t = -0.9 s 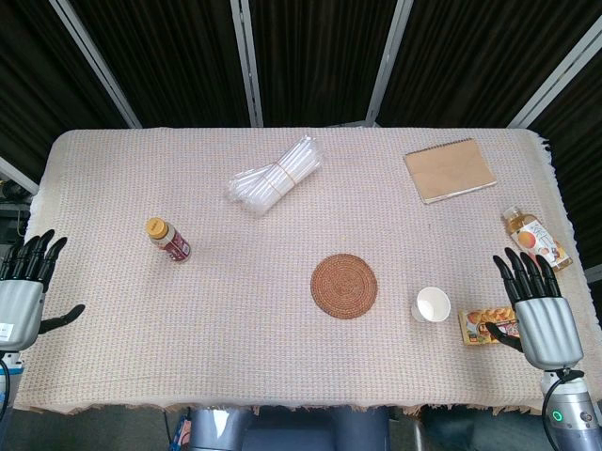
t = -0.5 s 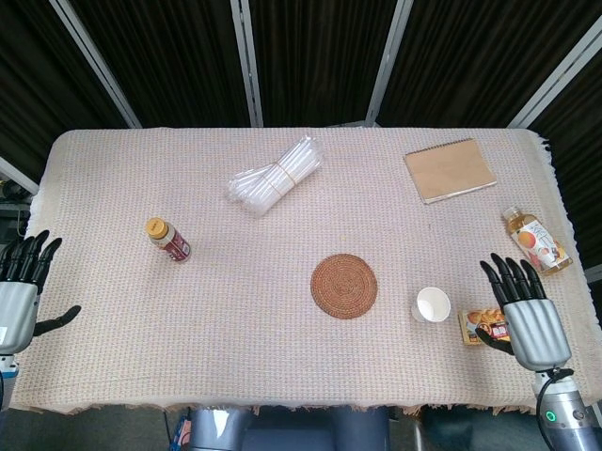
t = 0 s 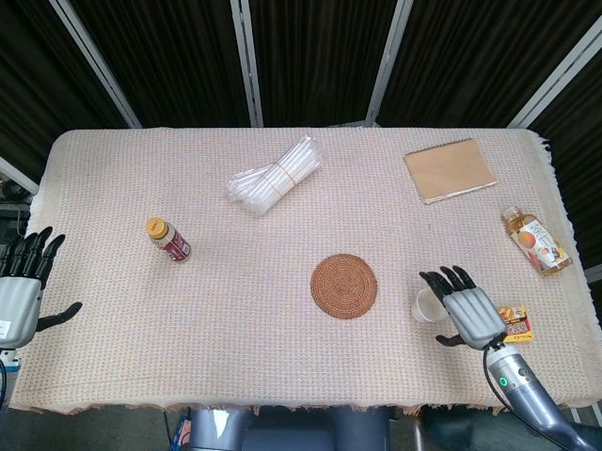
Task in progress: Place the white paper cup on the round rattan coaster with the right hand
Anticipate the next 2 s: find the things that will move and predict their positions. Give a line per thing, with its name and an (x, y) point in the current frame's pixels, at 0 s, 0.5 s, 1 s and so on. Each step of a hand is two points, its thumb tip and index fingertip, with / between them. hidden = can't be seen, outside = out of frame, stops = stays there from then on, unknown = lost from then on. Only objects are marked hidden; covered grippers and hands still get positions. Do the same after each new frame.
white paper cup: (431, 305) (428, 305) (392, 295) (360, 285) (344, 279)
left robot hand: (81, 304)/(64, 236) (84, 303)/(68, 235) (81, 301)/(65, 232) (77, 298)/(58, 228) (72, 295)/(51, 225)
right robot hand: (436, 337)/(420, 273) (421, 318)/(411, 276) (387, 305)/(374, 269) (357, 294)/(342, 260) (341, 288)/(326, 254)

